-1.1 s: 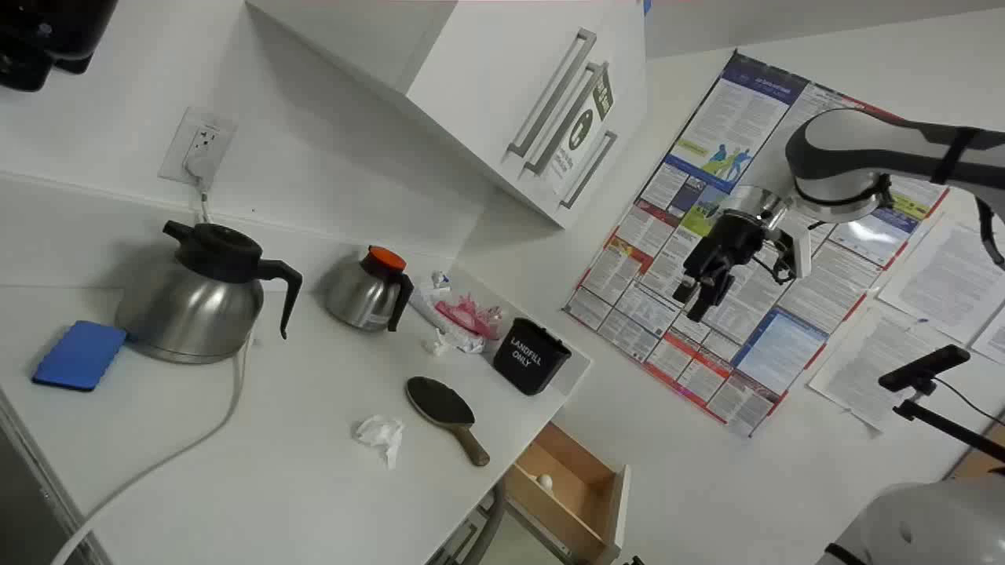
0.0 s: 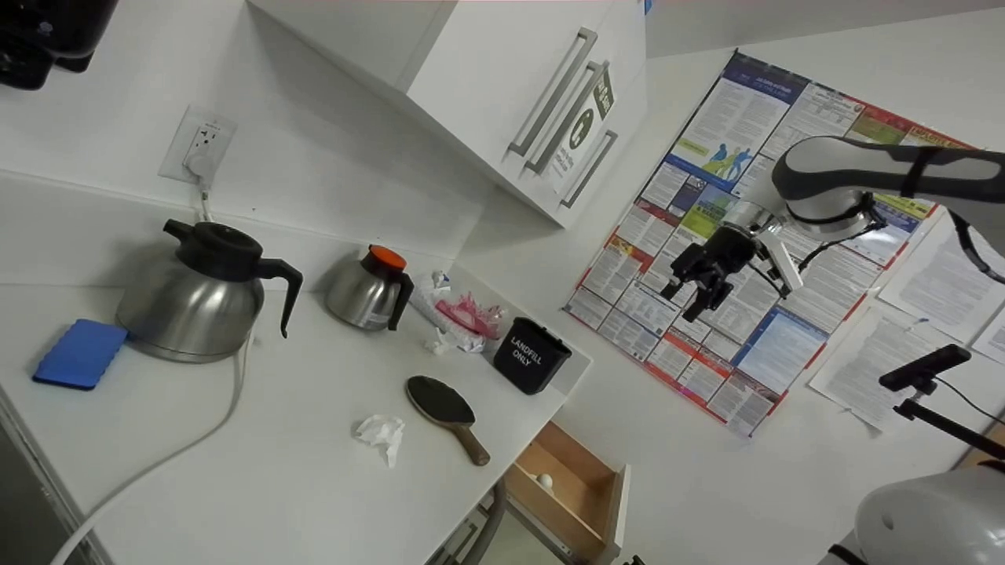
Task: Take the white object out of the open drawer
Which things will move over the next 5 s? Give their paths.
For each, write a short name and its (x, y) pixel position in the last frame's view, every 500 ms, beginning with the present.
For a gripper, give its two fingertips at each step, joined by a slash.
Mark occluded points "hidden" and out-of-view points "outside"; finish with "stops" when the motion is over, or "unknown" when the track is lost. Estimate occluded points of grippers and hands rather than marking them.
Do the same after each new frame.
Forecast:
gripper: (683, 318)/(664, 297) (671, 356)/(644, 337) (656, 406)/(626, 387) (654, 409)/(625, 390) (640, 426)/(612, 413) (616, 451)/(590, 445) (612, 450)/(586, 445) (580, 454)/(556, 452) (567, 470)/(544, 469) (558, 480)/(536, 480) (548, 484)/(534, 484)

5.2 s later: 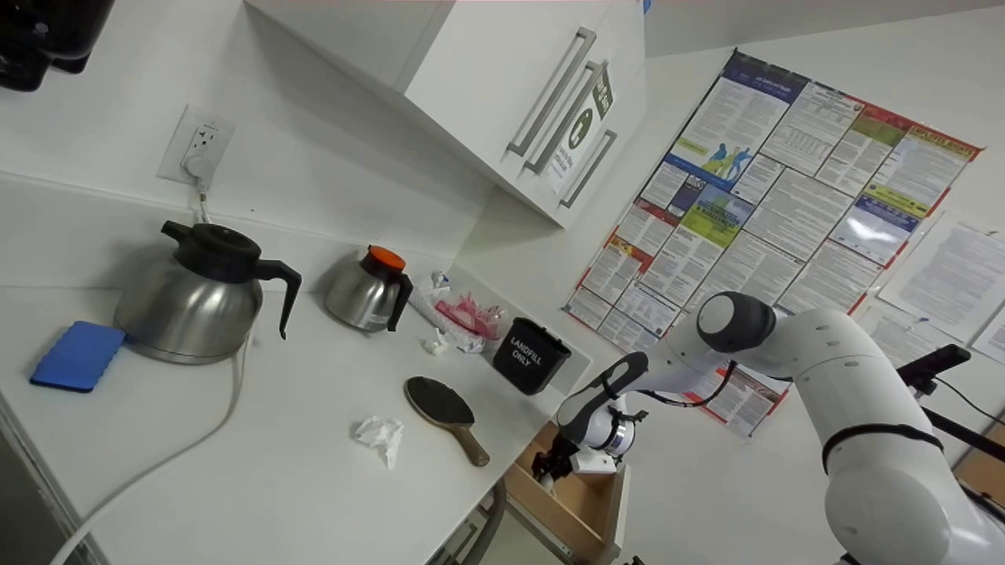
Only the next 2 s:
white knob-handled scrub brush: (540, 490) (552, 477) (571, 455) (551, 415) (532, 385)
gripper: (547, 483)/(534, 483) (556, 474)/(543, 473) (578, 451)/(565, 449) (568, 406)/(556, 403) (530, 379)/(518, 377)

